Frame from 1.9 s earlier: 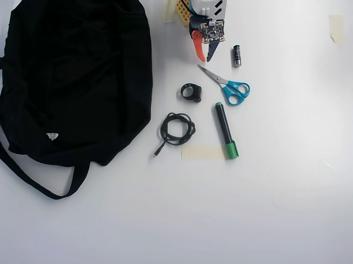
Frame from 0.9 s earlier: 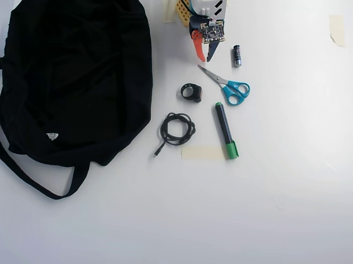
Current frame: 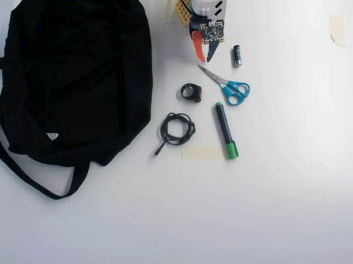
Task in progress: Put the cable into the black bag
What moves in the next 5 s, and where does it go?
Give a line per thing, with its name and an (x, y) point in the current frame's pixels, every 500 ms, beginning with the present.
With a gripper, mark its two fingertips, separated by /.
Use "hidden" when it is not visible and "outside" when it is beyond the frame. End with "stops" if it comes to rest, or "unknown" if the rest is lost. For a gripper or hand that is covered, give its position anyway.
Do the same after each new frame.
orange and grey gripper: (205, 62)/(208, 62) (212, 74)/(217, 74) (221, 93)/(225, 93) (216, 112)/(222, 112) (208, 124)/(215, 125) (201, 131)/(208, 133) (196, 118)/(202, 119) (191, 104)/(196, 106) (186, 101)/(193, 103) (177, 107)/(189, 109) (165, 117)/(181, 120)

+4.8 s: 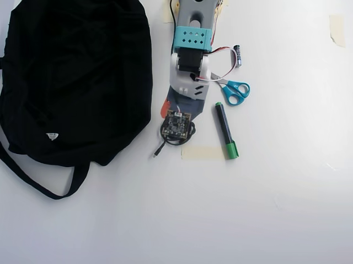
coiled black cable: (176, 131) (176, 131) (176, 131) (177, 130) (187, 127) (191, 127) (220, 97) (175, 71) (130, 44) (93, 24) (90, 29)
orange and grey gripper: (168, 113)/(185, 116) (161, 123)/(176, 126) (159, 123)/(173, 125) (162, 122)/(173, 124) (170, 120)/(175, 122) (174, 120)/(179, 122) (202, 90)/(208, 91) (160, 62)/(166, 65) (118, 34)/(123, 38) (92, 15)/(98, 19) (133, 28)/(139, 32)

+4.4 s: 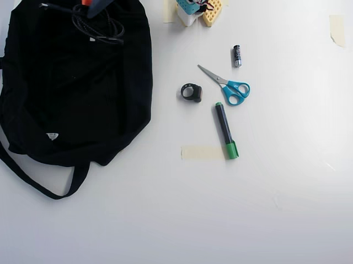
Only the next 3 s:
coiled black cable: (94, 23) (91, 28) (88, 32) (85, 37) stops
orange and grey gripper: (84, 12)/(89, 17) (125, 25)/(130, 29) (166, 39)/(171, 41) (207, 52)/(212, 53) (204, 58)/(209, 59) (202, 62)/(206, 62) (200, 62)/(204, 62)

